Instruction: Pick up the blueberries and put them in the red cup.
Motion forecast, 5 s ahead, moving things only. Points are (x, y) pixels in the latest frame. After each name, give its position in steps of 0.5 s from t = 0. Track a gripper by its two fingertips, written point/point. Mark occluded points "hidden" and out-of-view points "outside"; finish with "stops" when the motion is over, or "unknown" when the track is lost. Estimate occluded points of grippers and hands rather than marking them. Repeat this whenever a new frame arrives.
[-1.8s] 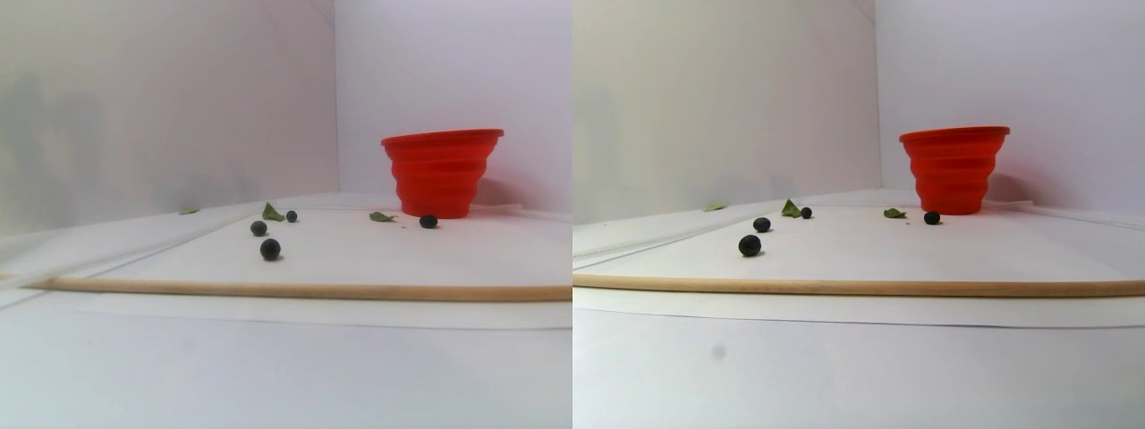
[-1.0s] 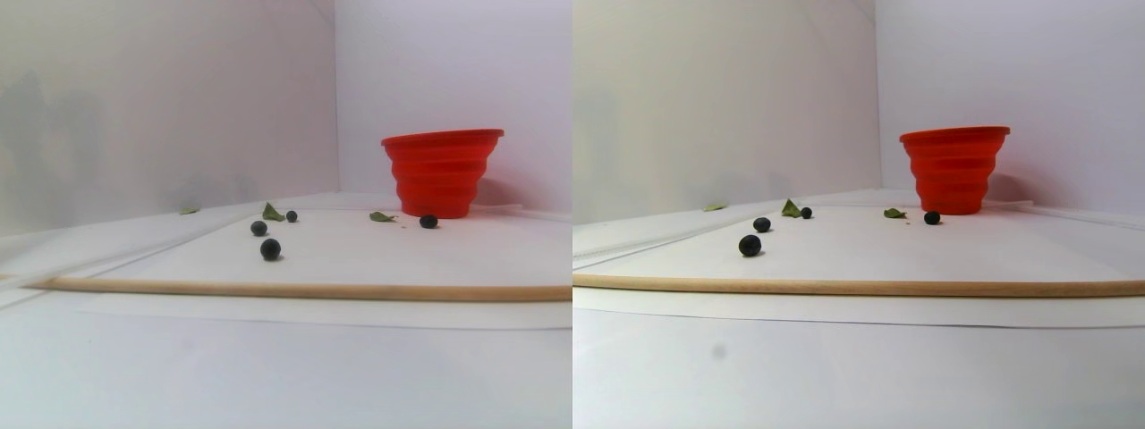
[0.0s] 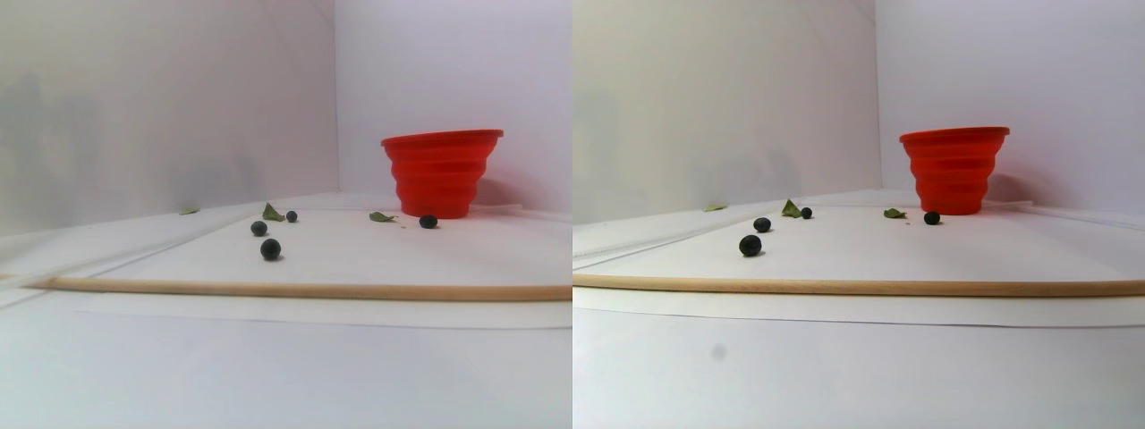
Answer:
black gripper with pink fingertips: outside outside outside (251, 5)/(301, 2) (249, 63)/(302, 61) (252, 112)/(304, 110) (253, 156)/(304, 153) (250, 190)/(302, 187) (246, 214)/(298, 210) (245, 226)/(292, 220) (244, 241)/(290, 234)

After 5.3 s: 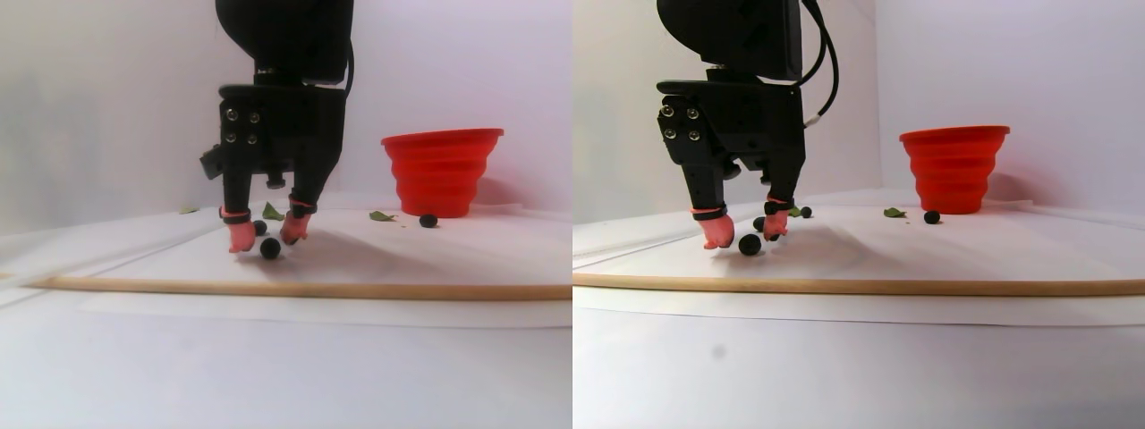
blueberry: (272, 248) (272, 248) (272, 248) (275, 243) (292, 214) (310, 186) (330, 169) (351, 149) (375, 119) (399, 99) (421, 96)
black gripper with pink fingertips: (245, 248)/(290, 241) (245, 257)/(290, 248) (250, 256)/(289, 248) (258, 250)/(291, 243) (276, 221)/(308, 214) (295, 192)/(324, 185) (316, 176)/(343, 166) (337, 156)/(364, 147) (360, 124)/(386, 115) (386, 105)/(411, 96) (409, 103)/(434, 93)

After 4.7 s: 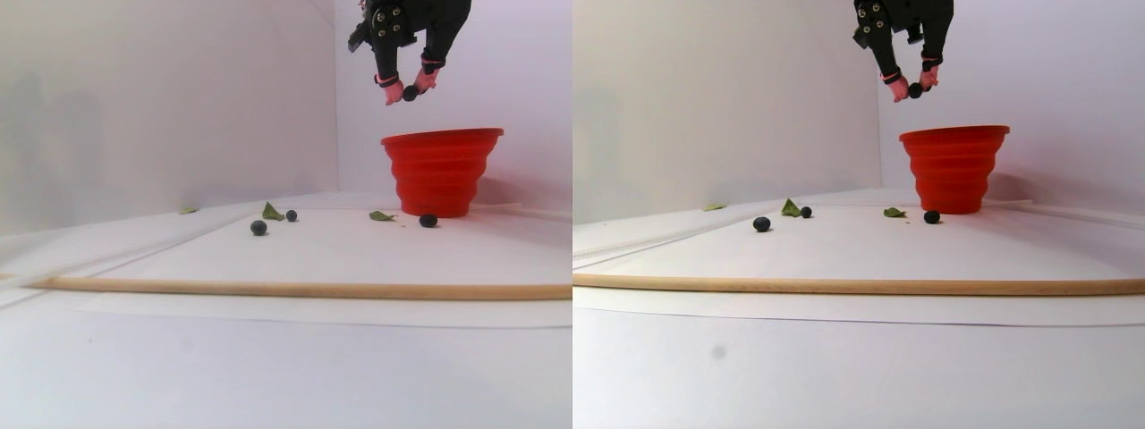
black gripper with pink fingertips: (397, 98)/(422, 89) (417, 105)/(442, 95) (408, 113)/(444, 100) (375, 110)/(409, 100) (339, 115)/(370, 107) (304, 128)/(335, 121) (281, 139)/(314, 133) (261, 152)/(295, 146) (249, 169)/(284, 164) (241, 190)/(277, 186) (241, 210)/(276, 206)

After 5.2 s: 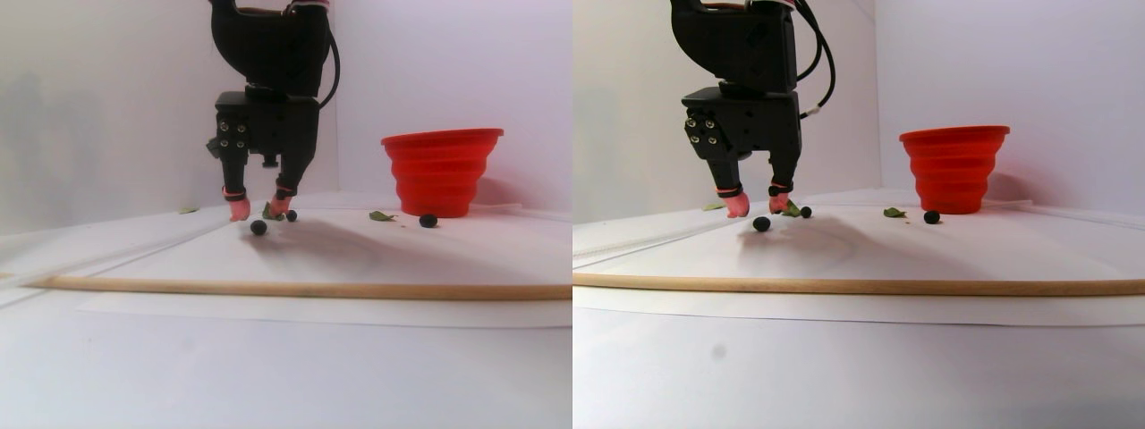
blueberry: (259, 227) (259, 227) (259, 227) (258, 226) (267, 223) (278, 215) (297, 192) (317, 170) (335, 155) (352, 140) (372, 125)
black gripper with pink fingertips: (241, 218)/(275, 214) (240, 228)/(275, 222) (240, 231)/(275, 226) (243, 233)/(273, 226) (252, 229)/(281, 223) (263, 221)/(290, 215) (283, 197)/(310, 192) (302, 176)/(329, 170) (321, 161)/(347, 154) (340, 145)/(365, 139) (359, 131)/(384, 123)

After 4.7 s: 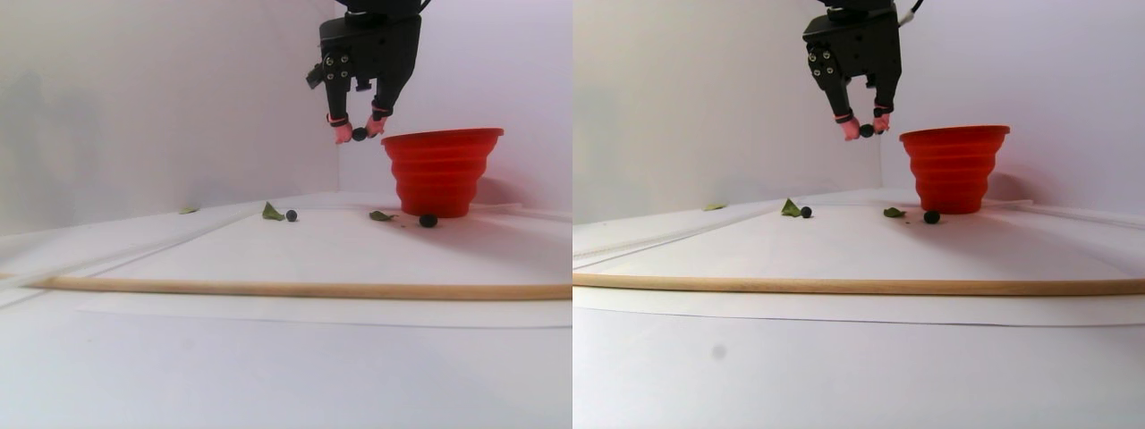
blueberry: (360, 134) (380, 119) (400, 103) hidden hidden hidden hidden hidden hidden hidden hidden
black gripper with pink fingertips: (347, 139)/(372, 132) (367, 125)/(392, 117) (388, 110)/(413, 101) (391, 112)/(418, 104) (389, 119)/(418, 110) (367, 123)/(396, 115) (333, 128)/(361, 121) (307, 138)/(336, 133) (288, 146)/(317, 141) (281, 167)/(309, 163) (279, 187)/(308, 183)

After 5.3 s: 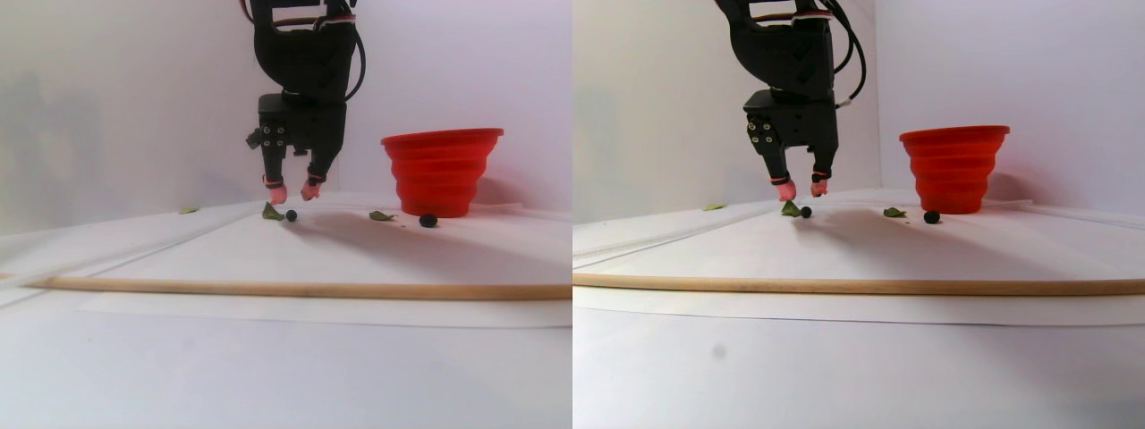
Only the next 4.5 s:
blueberry: (292, 216) (292, 216) (292, 216) (292, 216) (292, 216) (292, 216) (298, 213) (313, 200) (326, 177) (331, 163)
black gripper with pink fingertips: (279, 200)/(308, 197) (281, 204)/(308, 200) (277, 211)/(304, 206) (278, 217)/(304, 212) (279, 220)/(304, 216) (281, 220)/(302, 216) (287, 217)/(309, 213) (303, 204)/(324, 198) (315, 182)/(336, 175) (320, 168)/(342, 161)

